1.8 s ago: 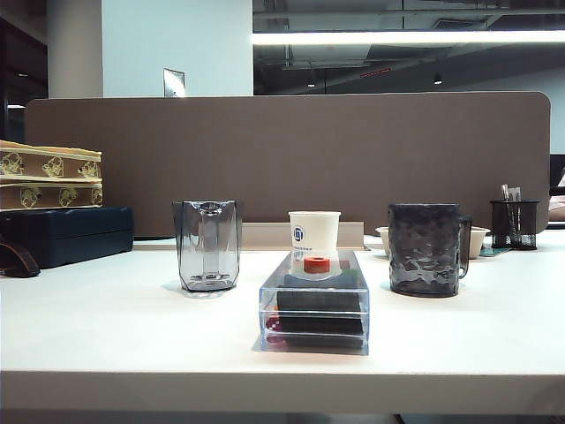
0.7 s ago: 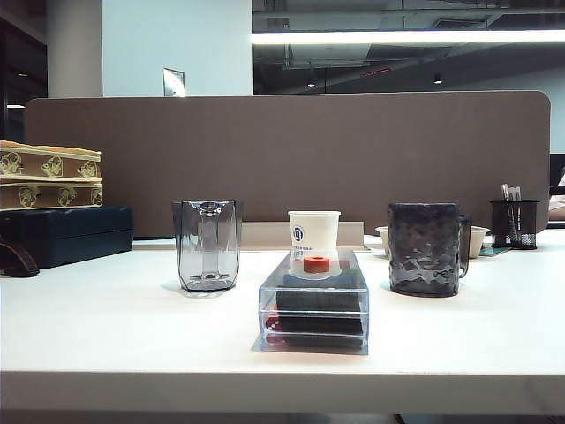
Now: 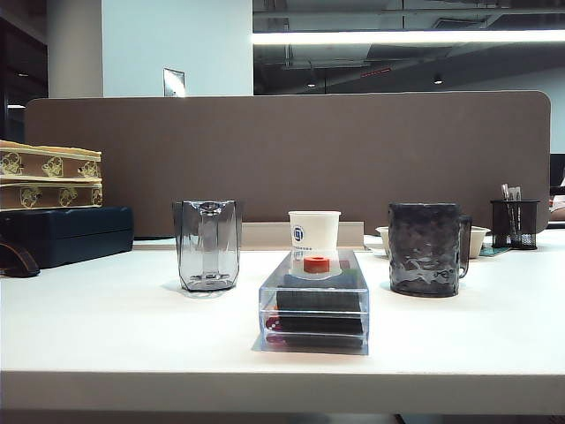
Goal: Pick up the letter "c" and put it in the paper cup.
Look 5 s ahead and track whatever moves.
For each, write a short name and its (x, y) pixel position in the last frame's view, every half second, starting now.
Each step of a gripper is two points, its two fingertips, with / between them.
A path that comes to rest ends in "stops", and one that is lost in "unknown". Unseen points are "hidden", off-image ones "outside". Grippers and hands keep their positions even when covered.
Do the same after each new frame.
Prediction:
robot's left gripper: outside (105, 84)/(112, 82) (187, 105)/(201, 103) (211, 127)/(225, 125) (236, 185)/(255, 187) (266, 188)/(287, 190) (279, 208)/(299, 211) (286, 238)/(306, 242) (299, 246)/(319, 250) (301, 253)/(321, 257) (303, 260)/(323, 265)
robot's right gripper: outside outside outside outside outside outside outside (563, 74)/outside stops

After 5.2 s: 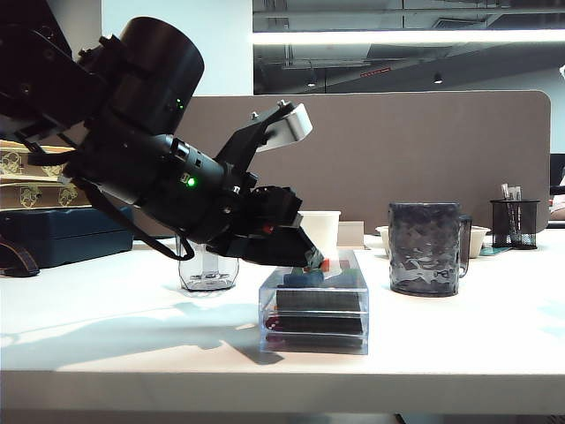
red letter c: (316, 262) (316, 262) (316, 262) (316, 262) (316, 262) (318, 262) (330, 203) (331, 167) (324, 162) (320, 168) (310, 182)
robot's left gripper: (303, 260)/(323, 264) (311, 259)/(331, 263) (311, 259)/(331, 263) (311, 260)/(331, 264) (313, 261)/(332, 265) (317, 261)/(329, 263) (332, 201)/(344, 201) (331, 162)/(343, 164) (306, 142)/(316, 144) (318, 163)/(328, 166) (307, 172)/(317, 175)
robot's right gripper: (563, 74)/outside outside outside outside outside outside (561, 75)/outside (559, 80)/outside (548, 78)/outside (549, 81)/outside (549, 85)/outside

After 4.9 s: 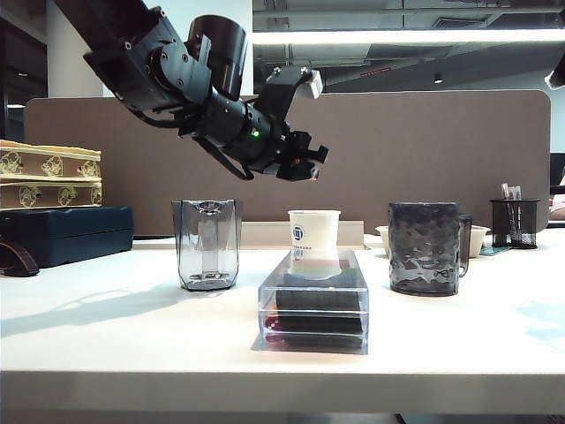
red letter c: (310, 177) (313, 205) hidden hidden hidden hidden hidden hidden hidden hidden hidden
robot's left gripper: (308, 170)/(318, 173) (310, 202)/(320, 205) (314, 190)/(324, 193) (313, 193)/(323, 197) (311, 198)/(327, 203) (295, 134)/(311, 137) (263, 91)/(275, 92) (222, 59)/(232, 59) (161, 22)/(172, 21) (106, 1)/outside (18, 27)/(25, 25)
robot's right gripper: (549, 84)/outside (550, 89)/outside (543, 90)/(563, 87) (543, 90)/(563, 87) (547, 91)/outside (541, 71)/(563, 67) (555, 17)/outside outside outside outside outside

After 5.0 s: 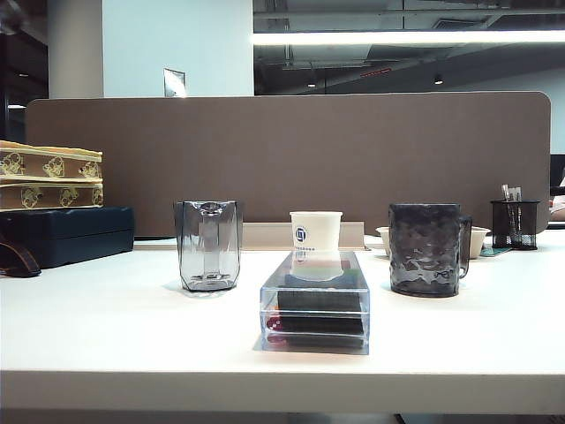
robot's left gripper: (17, 27)/(23, 25) outside outside outside outside outside outside outside outside outside outside

